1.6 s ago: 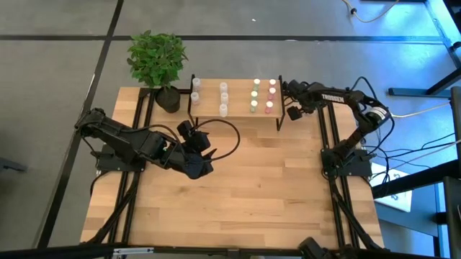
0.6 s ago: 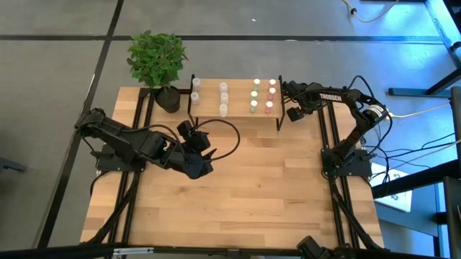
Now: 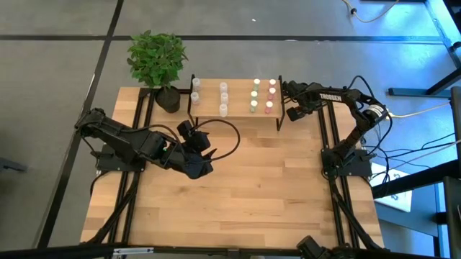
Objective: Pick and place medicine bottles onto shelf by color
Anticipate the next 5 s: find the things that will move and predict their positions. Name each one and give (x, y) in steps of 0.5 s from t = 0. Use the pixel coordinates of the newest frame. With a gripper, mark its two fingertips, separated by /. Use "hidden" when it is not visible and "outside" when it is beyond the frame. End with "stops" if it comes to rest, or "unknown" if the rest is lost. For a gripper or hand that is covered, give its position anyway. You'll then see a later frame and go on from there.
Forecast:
white medicine bottle: hidden hidden hidden hidden hidden (272, 170) (256, 176) hidden hidden hidden hidden
robot's left gripper: (209, 134)/(216, 148) (209, 134)/(216, 148) (209, 134)/(216, 148) (209, 134)/(216, 148) (209, 134)/(216, 148) (210, 132)/(217, 147) (216, 163)/(217, 180) (212, 175)/(212, 192) (212, 176)/(210, 193) (213, 168)/(212, 185) (214, 167)/(213, 184)
robot's right gripper: (304, 114)/(313, 110) (306, 115)/(312, 112) (309, 113)/(316, 110) (308, 122)/(314, 118) (289, 146)/(292, 139) (272, 173)/(272, 165) (256, 179)/(256, 171) (241, 183)/(239, 176) (242, 178)/(241, 171) (244, 179)/(244, 172) (249, 177)/(250, 171)

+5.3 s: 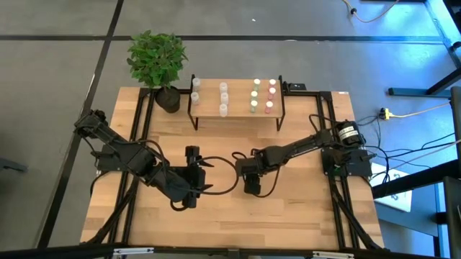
robot's left gripper: (214, 167)/(213, 184) (214, 167)/(213, 184) (214, 167)/(213, 184) (214, 167)/(213, 184) (214, 167)/(213, 184) (220, 168)/(218, 186) (224, 167)/(223, 185) (230, 162)/(230, 178) (239, 168)/(238, 182) (242, 164)/(242, 177) (242, 165)/(242, 178)
robot's right gripper: (248, 179)/(249, 172) (246, 181)/(248, 172) (244, 179)/(246, 168) (251, 179)/(252, 166) (266, 168)/(269, 154) (275, 171)/(277, 157) (275, 171)/(277, 157) (276, 173)/(278, 159) (278, 178)/(279, 163) stops

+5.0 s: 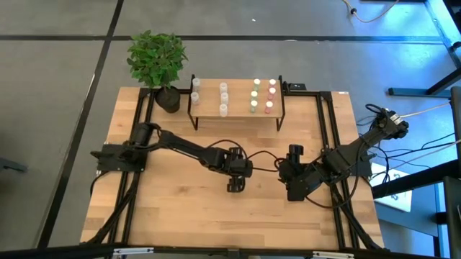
robot's left gripper: (242, 165)/(242, 178) (243, 167)/(242, 177) (242, 169)/(242, 175) (235, 164)/(235, 170) (217, 137)/(220, 143) (198, 111)/(203, 115) (197, 109)/(202, 113) stops
robot's right gripper: (279, 179)/(279, 165) (279, 179)/(279, 164) (279, 179)/(279, 164) (279, 178)/(280, 163) (276, 171)/(278, 156) (271, 167)/(276, 152) (270, 156)/(277, 143) (269, 160)/(276, 146) (272, 177)/(276, 163) (274, 182)/(276, 168) (273, 182)/(276, 168)

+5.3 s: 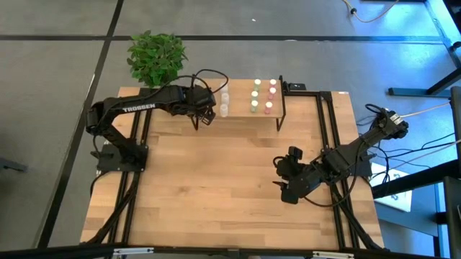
robot's left gripper: (196, 106)/(201, 110) (198, 106)/(203, 109) (196, 105)/(203, 109) (193, 103)/(204, 109) (190, 105)/(203, 112) (194, 110)/(205, 120) (194, 126)/(199, 135) (183, 137)/(183, 138) (177, 141)/(177, 141) (166, 136)/(166, 137) (163, 141)/(163, 141)
robot's right gripper: (273, 182)/(276, 168) (273, 183)/(276, 168) (273, 183)/(276, 168) (273, 183)/(275, 168) (273, 183)/(275, 168) (273, 183)/(275, 168) (272, 183)/(275, 169) (273, 183)/(274, 168) (269, 186)/(269, 170) (268, 162)/(268, 158) (285, 146)/(285, 146)

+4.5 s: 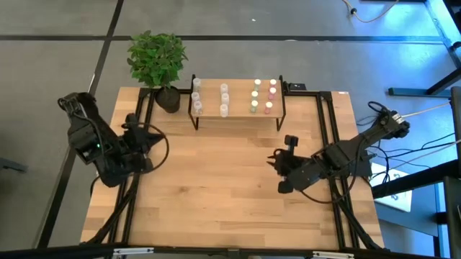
robot's left gripper: (166, 136)/(166, 137) (163, 141)/(163, 141) (166, 155)/(166, 155) (176, 176)/(176, 176) (179, 168)/(179, 168) (174, 161)/(174, 161) stops
robot's right gripper: (268, 162)/(268, 158) (285, 146)/(285, 146) (300, 149)/(300, 149) (314, 147)/(314, 147) (314, 147)/(314, 147) (314, 147)/(314, 147) (313, 147)/(313, 147) (300, 155)/(300, 155) (292, 160)/(292, 160) (292, 164)/(292, 164) (291, 159)/(291, 158)

